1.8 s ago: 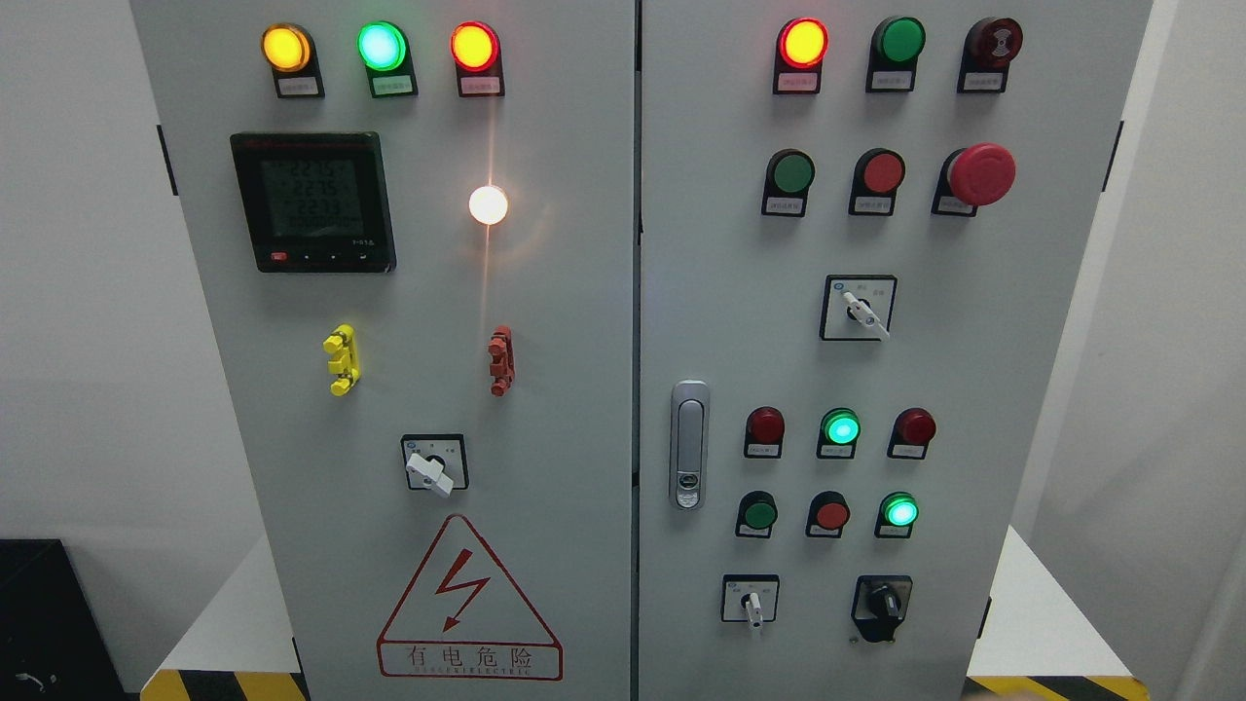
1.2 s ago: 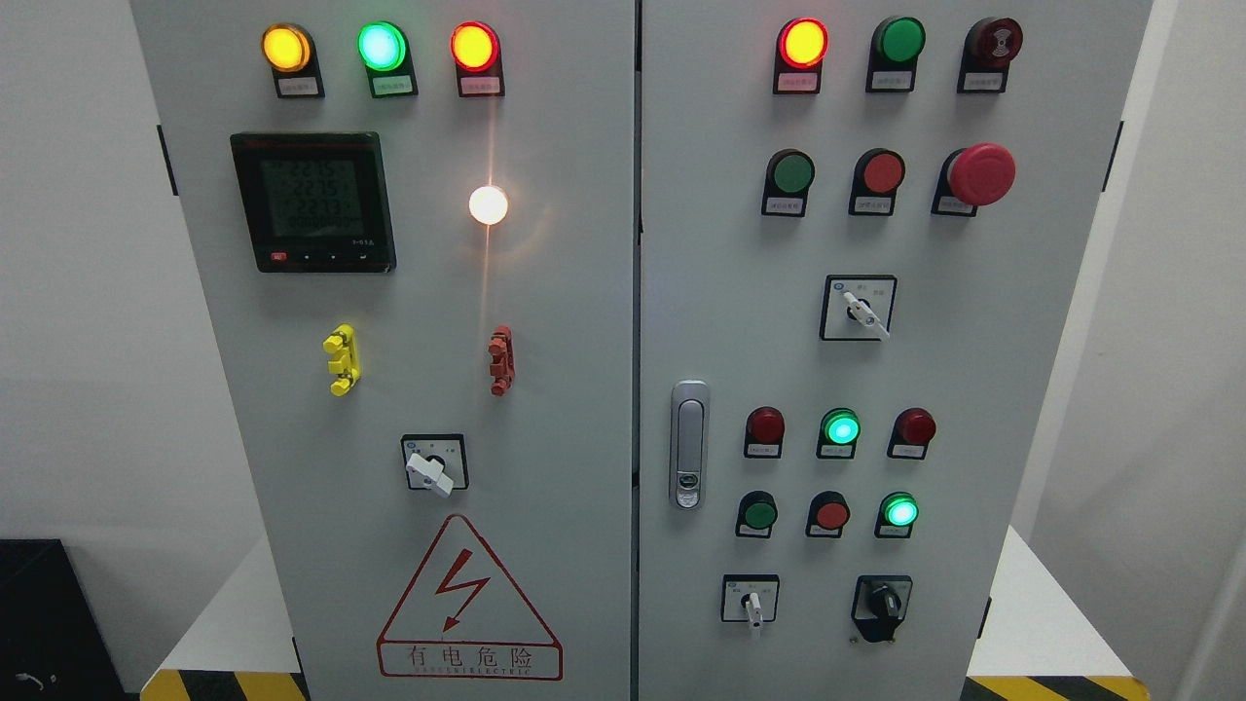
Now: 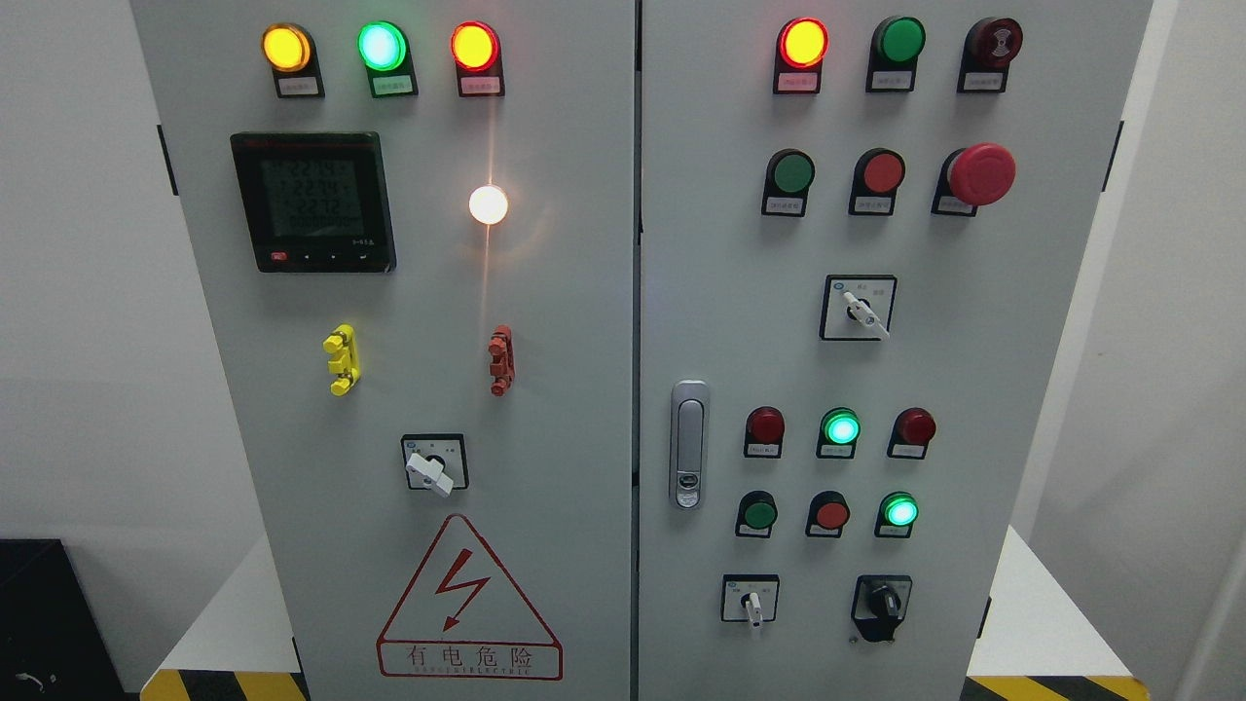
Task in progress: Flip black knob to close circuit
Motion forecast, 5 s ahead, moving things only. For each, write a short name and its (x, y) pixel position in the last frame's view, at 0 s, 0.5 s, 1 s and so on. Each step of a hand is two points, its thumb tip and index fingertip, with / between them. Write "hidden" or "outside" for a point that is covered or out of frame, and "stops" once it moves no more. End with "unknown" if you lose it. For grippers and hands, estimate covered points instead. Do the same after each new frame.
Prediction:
grey robot hand: outside outside outside outside outside outside outside outside (855, 683)/(927, 685) (855, 668)/(927, 674) (855, 645)/(928, 659)

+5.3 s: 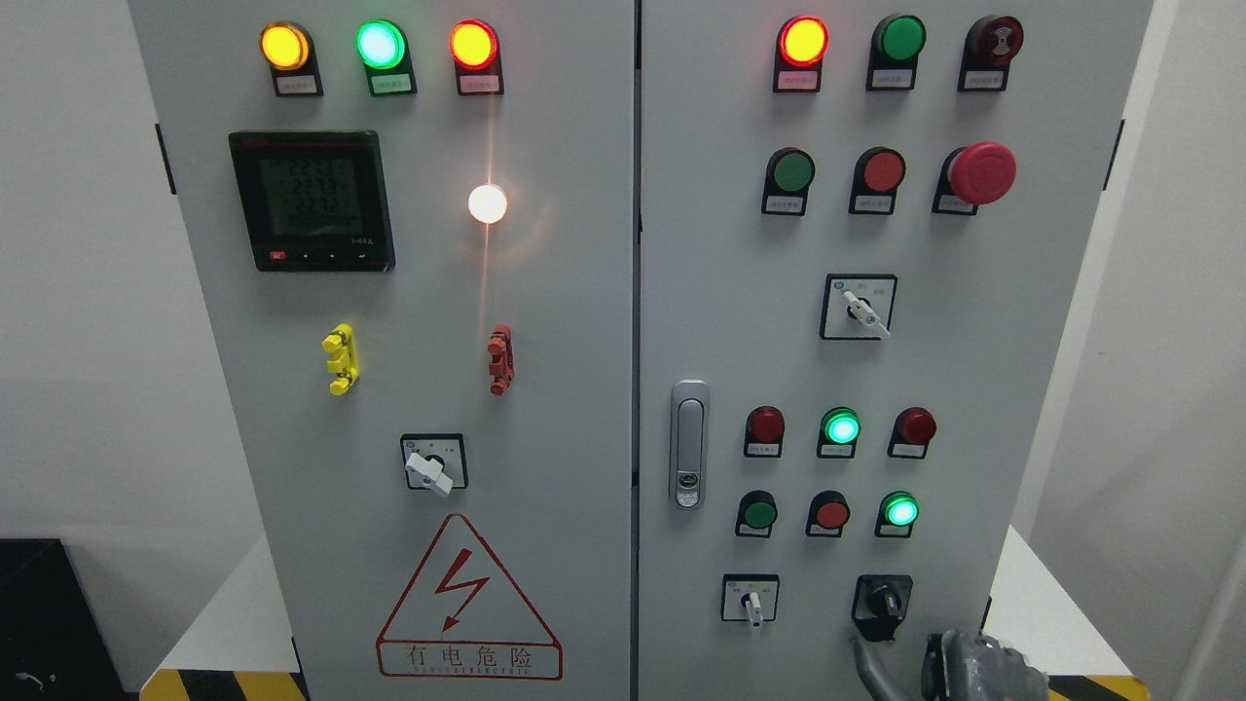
grey robot hand: (855, 637)/(931, 654) (859, 632)/(933, 650) (859, 630)/(933, 648) (861, 627)/(935, 644) (864, 625)/(938, 641) (868, 626)/(943, 641) (875, 629)/(951, 639) (882, 632)/(958, 636) stops

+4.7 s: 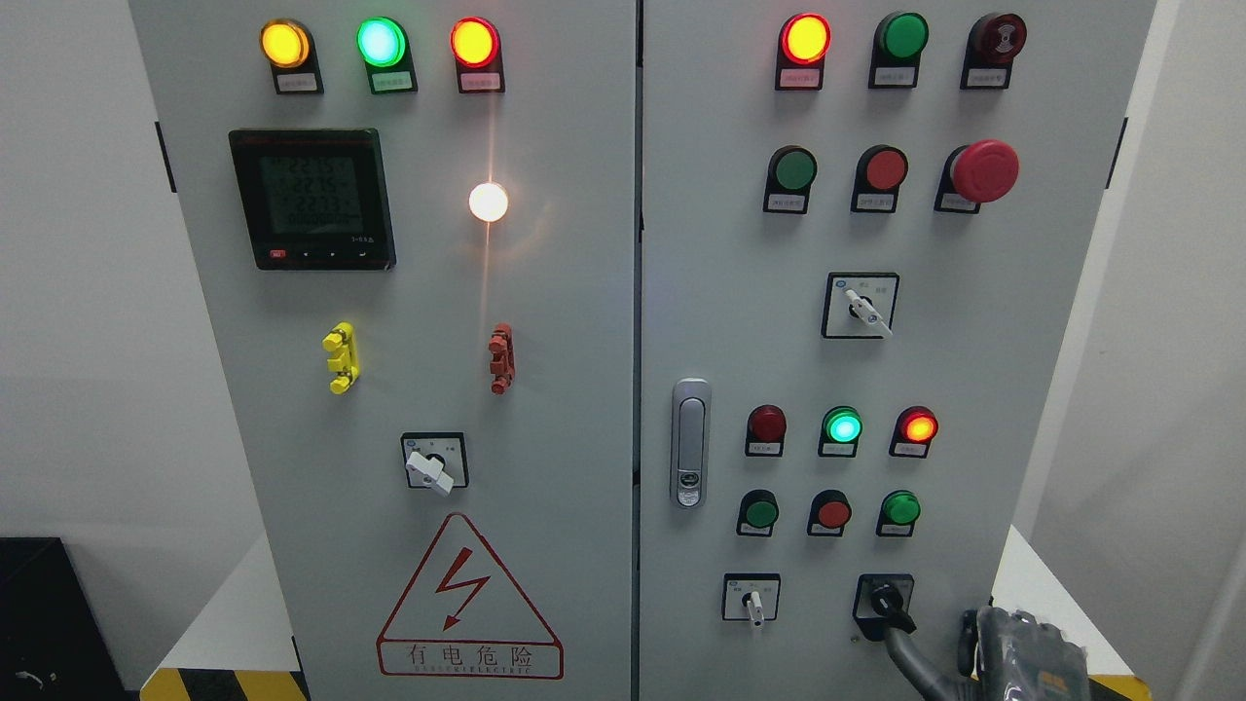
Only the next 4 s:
grey robot hand: (892, 631)/(968, 633) (883, 629)/(960, 634) (874, 627)/(952, 635) (861, 633)/(935, 644) (851, 667)/(927, 671) (845, 693)/(921, 697) outside outside outside

